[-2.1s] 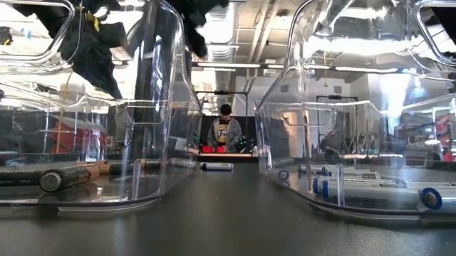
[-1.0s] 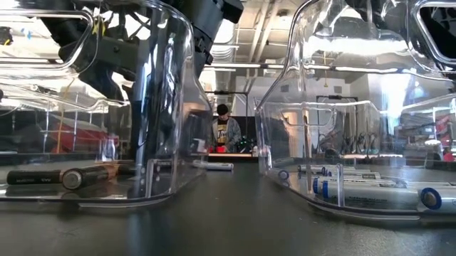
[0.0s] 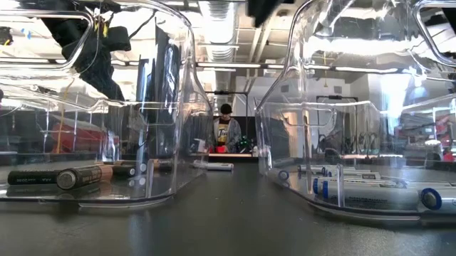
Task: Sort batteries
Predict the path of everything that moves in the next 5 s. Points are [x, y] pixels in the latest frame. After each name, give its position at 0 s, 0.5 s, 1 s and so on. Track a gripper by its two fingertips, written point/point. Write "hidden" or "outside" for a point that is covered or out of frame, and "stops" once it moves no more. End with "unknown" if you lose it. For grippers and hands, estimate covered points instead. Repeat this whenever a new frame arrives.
clear plastic bin: [102, 107] [102, 107] [102, 107] [102, 107] [102, 107] [102, 107] [101, 107] [100, 107] [100, 107] [99, 110] [96, 118]
left gripper: [123, 102]/[119, 99] [136, 110]/[130, 107] [148, 118]/[141, 115] [171, 122]/[163, 119] [209, 121]/[200, 119] [222, 141]/[214, 140] [222, 154]/[214, 153] [223, 154]/[214, 153] [219, 154]/[212, 152] stops
right gripper: [255, 27]/[261, 25] [284, 56]/[290, 54] [313, 84]/[320, 84] [330, 110]/[340, 110] [332, 132]/[344, 132] [331, 143]/[346, 143] [329, 145]/[346, 145] [328, 147]/[346, 147] stops

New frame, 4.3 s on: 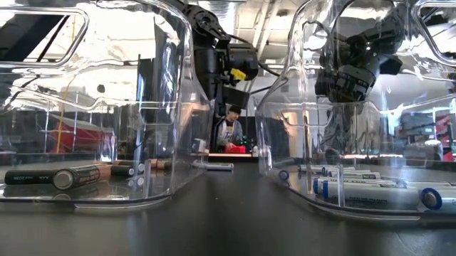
clear plastic bin: [100, 107] [97, 115] [94, 123] [93, 128] stops
left gripper: [216, 153]/[210, 151] [218, 153]/[212, 152] [220, 154]/[213, 153] [221, 156]/[214, 155] [222, 161]/[214, 159] [223, 164]/[215, 163] [227, 164]/[218, 162] [224, 165]/[216, 163] [223, 167]/[215, 164] [227, 167]/[218, 165] [225, 167]/[219, 165]

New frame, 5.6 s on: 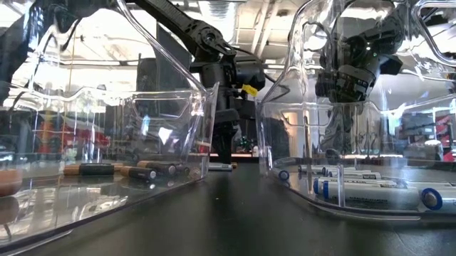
black and copper battery: [224, 166] [229, 150] [224, 93] hidden hidden hidden [75, 176] [70, 179] [71, 180] [73, 183] [75, 186]
left gripper: [226, 167]/[222, 165] [231, 152]/[227, 151] [227, 96]/[223, 94] [199, 105]/[193, 103] [170, 114]/[164, 112] [133, 141]/[126, 139] [90, 185]/[83, 182] [93, 175]/[82, 172] [113, 123]/[99, 122] [149, 66]/[141, 65] [199, 63]/[195, 62]

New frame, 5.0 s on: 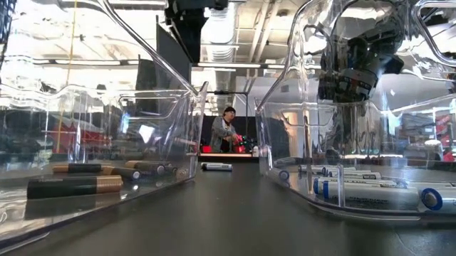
white and blue battery: [207, 165] [207, 165] [207, 165] [207, 165] [207, 165] [207, 165] [207, 165] [207, 165] [206, 155] [215, 118] [250, 46]
left gripper: [199, 63]/[195, 62] [190, 102]/[183, 100] [198, 135]/[190, 134] [207, 151]/[198, 149] [215, 164]/[204, 163] [214, 166]/[204, 164] [212, 166]/[206, 165] [212, 166]/[206, 165] [212, 157]/[206, 155] [221, 119]/[216, 118] [276, 42]/[271, 41]

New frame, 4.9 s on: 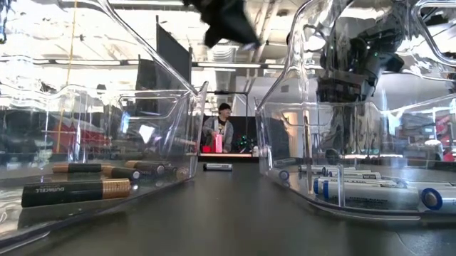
white and blue battery: [250, 46] hidden [333, 126] [334, 171] [345, 175] [348, 175] stops
left gripper: [259, 48]/[254, 47] [327, 59]/[321, 58] [341, 129]/[334, 128] [331, 171]/[321, 170] [333, 173]/[318, 171] [351, 131]/[340, 129] [261, 35]/[254, 36] [207, 57]/[202, 55] [186, 109]/[180, 107] [191, 136]/[184, 133] [208, 150]/[200, 147]

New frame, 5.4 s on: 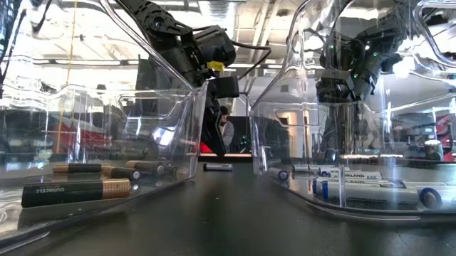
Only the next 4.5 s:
white and blue battery: [217, 167] [219, 169] [233, 172] [238, 174] stops
black and copper battery: hidden [212, 168] [197, 169] [183, 169] [176, 169] stops
left gripper: [222, 157]/[213, 153] [220, 165]/[212, 163] [217, 164]/[211, 162] [233, 153]/[227, 151] [228, 130]/[223, 128] [211, 99]/[206, 97] [192, 80]/[186, 78] [172, 79]/[166, 77] [159, 87]/[153, 85] [157, 71]/[151, 69]
right gripper: [326, 148]/[346, 149] [326, 148]/[346, 149] [326, 148]/[346, 149] [326, 148]/[346, 149] [350, 142]/[368, 143] [388, 131]/[403, 133] [428, 120]/[441, 121] [436, 117]/[449, 119] stops

